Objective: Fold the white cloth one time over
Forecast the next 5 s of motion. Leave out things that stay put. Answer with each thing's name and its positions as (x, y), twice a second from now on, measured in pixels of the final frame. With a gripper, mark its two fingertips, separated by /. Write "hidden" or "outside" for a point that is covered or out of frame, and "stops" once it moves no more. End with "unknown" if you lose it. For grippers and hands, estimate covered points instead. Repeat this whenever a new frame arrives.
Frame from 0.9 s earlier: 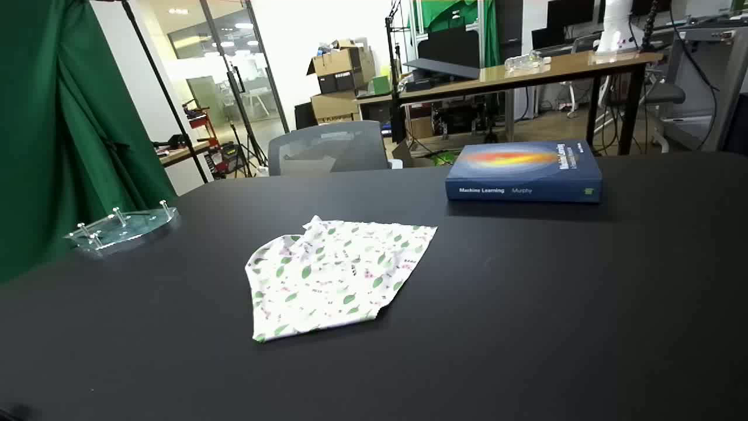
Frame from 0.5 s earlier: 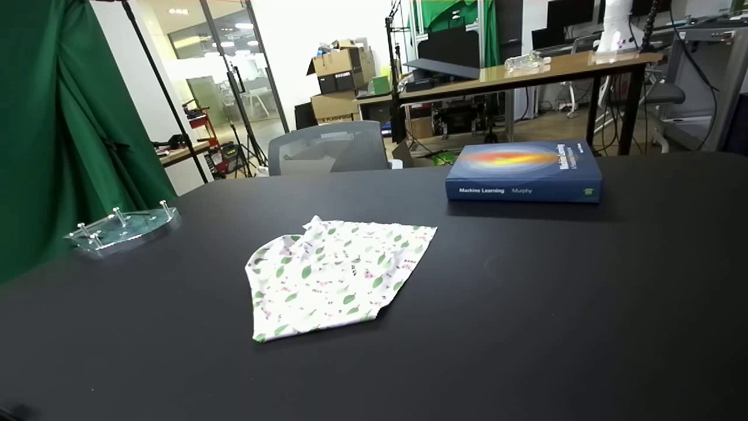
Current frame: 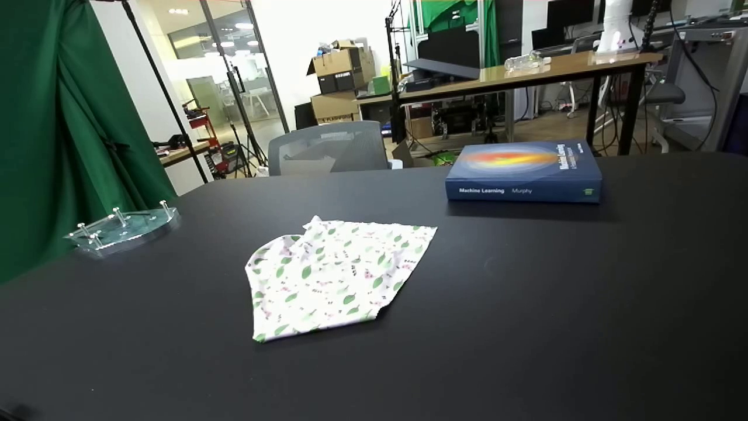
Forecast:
gripper: outside outside outside outside outside outside/(317, 8) (415, 87)/(363, 94) (421, 102)/(370, 108) (423, 164)/(376, 162) (432, 203)/(392, 195) (436, 207)/(397, 199)

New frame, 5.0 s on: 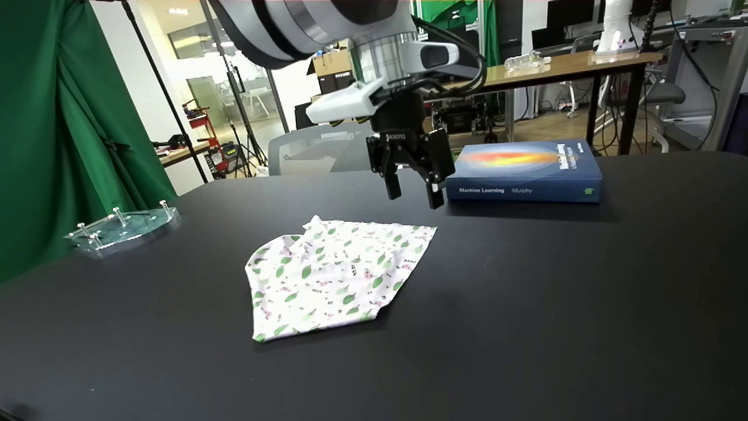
white cloth with leaf pattern: (332, 274) (332, 274) (332, 274) (332, 273) (331, 271) (329, 268) (320, 269) (316, 277) (311, 285) stops
gripper: (436, 207)/(397, 199) (440, 233)/(403, 223) (436, 236)/(405, 223) (426, 233)/(412, 225) (422, 229)/(419, 227) (410, 208)/(407, 206) (325, 205)/(322, 204) (262, 223)/(258, 223) (280, 271)/(276, 270) (297, 296)/(283, 293) (324, 244)/(290, 245)

